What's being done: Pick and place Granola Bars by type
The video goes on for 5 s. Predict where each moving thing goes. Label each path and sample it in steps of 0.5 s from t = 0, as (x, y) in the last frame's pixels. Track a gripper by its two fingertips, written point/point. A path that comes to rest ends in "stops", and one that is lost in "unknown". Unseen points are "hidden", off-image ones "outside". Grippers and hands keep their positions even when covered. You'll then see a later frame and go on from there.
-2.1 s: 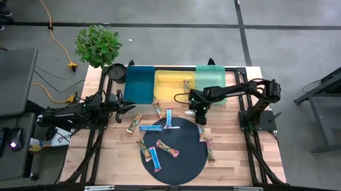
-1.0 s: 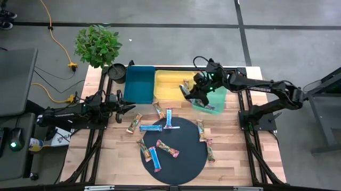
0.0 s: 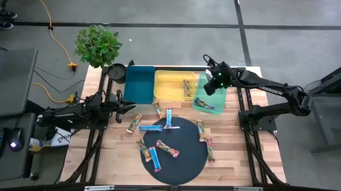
light blue and white granola bar: (211, 79) (213, 83) (213, 86) (213, 90) (211, 91) (209, 93) (209, 95) (209, 96) stops
robot's right gripper: (209, 83)/(209, 82) (213, 89)/(213, 88) (215, 86)/(215, 85) (213, 92)/(213, 92) (212, 94)/(212, 93) (209, 93)/(209, 93) (209, 96)/(210, 95) (210, 98)/(211, 96) (210, 96)/(212, 94) (207, 94)/(210, 90) (199, 92)/(199, 92)

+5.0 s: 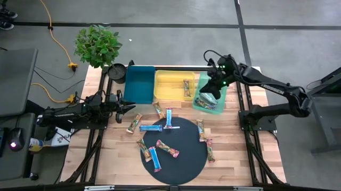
light blue and white granola bar: (208, 98) hidden (208, 98) (208, 98) (208, 98) (209, 97) (209, 95) (210, 92) (210, 90) stops
mint green tray: (210, 93) (210, 93) (210, 93) (210, 93) (210, 93) (210, 92) (211, 90) (211, 88) (212, 85) stops
dark patterned granola bar: (205, 104) (205, 104) hidden hidden (205, 104) (205, 103) hidden hidden hidden (208, 97) (208, 97)
robot's right gripper: (199, 92)/(199, 92) (196, 113)/(196, 113) (197, 119)/(197, 119) (208, 117)/(208, 117) (215, 119)/(215, 119) (217, 114)/(217, 114) (222, 104)/(222, 104) (221, 112)/(221, 112) (198, 116)/(198, 116) (200, 131)/(200, 131) (203, 133)/(203, 133)

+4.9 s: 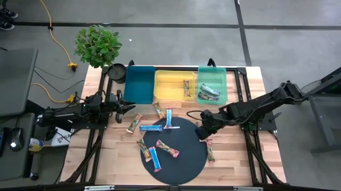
orange and green granola bar: (201, 131) (201, 131) (201, 131) (201, 131) (201, 131) (201, 131) (202, 131) (203, 131) (197, 127) (189, 119) (181, 111)
robot's right gripper: (202, 134)/(202, 134) (201, 132)/(202, 132) (198, 127)/(204, 125) (198, 128)/(205, 126) (198, 132)/(205, 130) (198, 133)/(205, 131) (199, 133)/(204, 132) (200, 133)/(203, 132) (198, 133)/(200, 132) (192, 126)/(194, 126) (178, 113)/(179, 112)

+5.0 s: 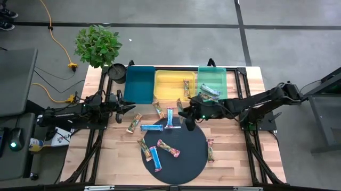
orange and green granola bar: (181, 111) (177, 108) (175, 101) (175, 70) (178, 48) (177, 74) (179, 79) (181, 83) (181, 85) (178, 87) (178, 87)
robot's right gripper: (178, 113)/(179, 112) (175, 110)/(175, 108) (173, 103)/(173, 101) (172, 72)/(173, 70) (175, 53)/(177, 52) (174, 76)/(176, 75) (178, 82)/(180, 81) (178, 84)/(180, 83) (179, 86)/(183, 85) (175, 85)/(180, 83) (166, 99)/(168, 95)

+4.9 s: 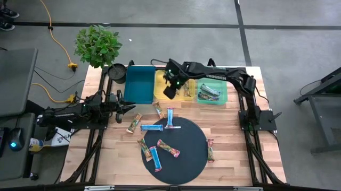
robot's right gripper: (166, 93)/(169, 90) (182, 114)/(183, 109) (198, 123)/(202, 119) (206, 133)/(212, 131) (208, 145)/(214, 144) (209, 149)/(218, 147) (204, 152)/(212, 150) (209, 147)/(218, 145) (211, 147)/(219, 146) (208, 150)/(216, 148) (208, 149)/(215, 148)

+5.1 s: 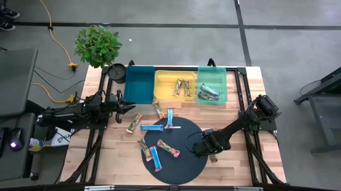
pink and green granola bar: (212, 151) (211, 151) (213, 149) (206, 134) (196, 116) (186, 98) (183, 92) (181, 90) (180, 88) stops
robot's left gripper: (135, 104)/(135, 106) (135, 104)/(135, 106) (135, 104)/(135, 107) (135, 102)/(135, 105) (134, 99)/(133, 101) (138, 92)/(138, 94) (166, 96)/(166, 99) (175, 91)/(175, 96) (178, 89)/(178, 96) (181, 88)/(180, 95) (181, 88)/(180, 95)
robot's right gripper: (209, 149)/(215, 148) (210, 149)/(214, 149) (213, 148)/(214, 147) (211, 142)/(212, 142) (193, 113)/(194, 113) (182, 96)/(183, 95) (178, 83)/(178, 82) (178, 89)/(178, 88) stops

